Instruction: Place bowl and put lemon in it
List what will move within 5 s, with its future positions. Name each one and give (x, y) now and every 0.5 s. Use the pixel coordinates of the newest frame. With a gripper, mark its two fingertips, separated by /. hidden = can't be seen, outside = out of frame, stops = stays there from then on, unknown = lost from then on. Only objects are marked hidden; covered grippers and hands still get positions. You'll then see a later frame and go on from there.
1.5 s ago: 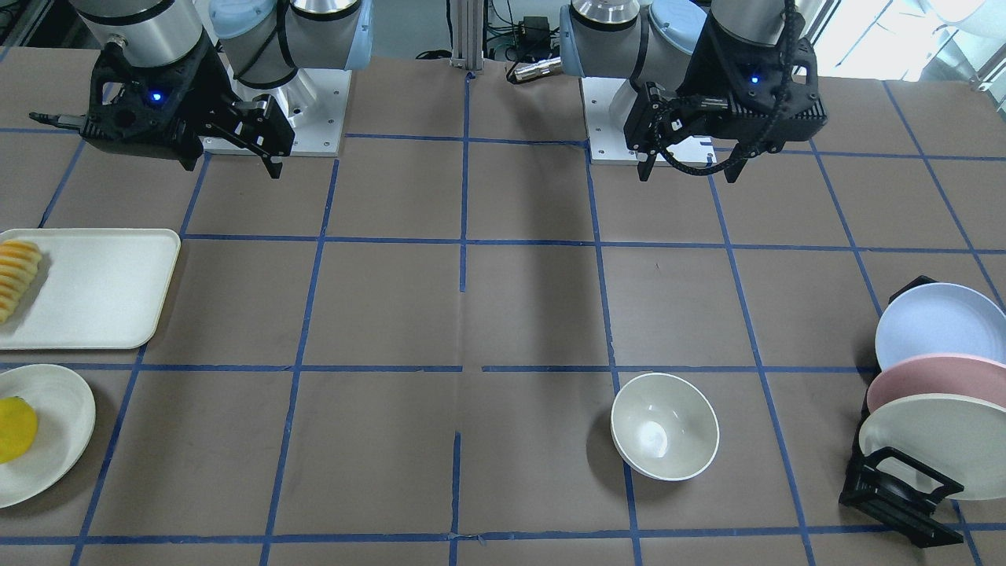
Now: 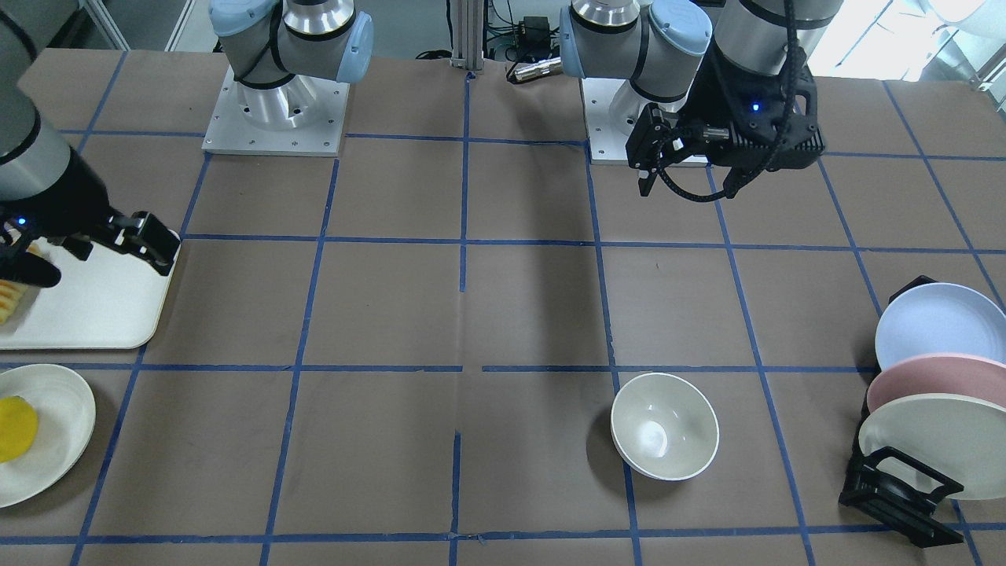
white bowl: (665, 426) (665, 426) (665, 426) (665, 426) (662, 426) (660, 426) (642, 416) (578, 391) (476, 361) (463, 354) (464, 356)
yellow lemon: (9, 429) (9, 429) (9, 429) (9, 429) (9, 429) (9, 429) (8, 428) (18, 415) (48, 386) (148, 364) (248, 349)
robot's left gripper: (723, 198)/(646, 197) (761, 293)/(688, 293) (755, 378)/(689, 376) (749, 417)/(689, 414) (735, 437)/(679, 434) (705, 437)/(690, 436) (691, 426)/(691, 426) (616, 393)/(616, 393) (522, 369)/(522, 369) (507, 361)/(507, 361) (518, 363)/(498, 363)
robot's right gripper: (165, 269)/(89, 255) (90, 347)/(12, 337) (51, 389)/outside (35, 406)/outside (34, 416)/outside (33, 422)/outside (29, 426)/outside (18, 411)/outside (70, 375)/(24, 375) (174, 354)/(128, 349) (283, 339)/(238, 334)

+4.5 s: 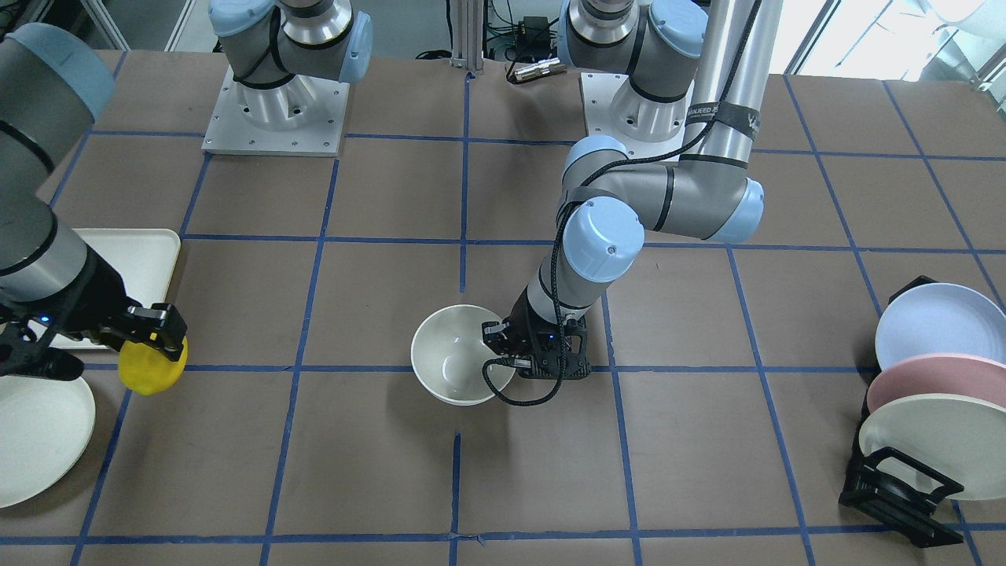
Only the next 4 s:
yellow lemon: (153, 363) (252, 348) (338, 344) (416, 347) (448, 351) (461, 355) stops
robot's left gripper: (507, 361)/(507, 361) (519, 363)/(497, 363) (591, 363)/(535, 359) (680, 328)/(614, 324) (716, 263)/(642, 259) (726, 234)/(650, 231) stops
robot's right gripper: (178, 353)/(133, 349) (286, 338)/(241, 333) (363, 326)/(319, 324) (436, 335)/(395, 332) (482, 336)/(444, 334) (486, 343)/(449, 341) (486, 350)/(449, 348) (491, 347)/(432, 343) (451, 316)/(383, 312)

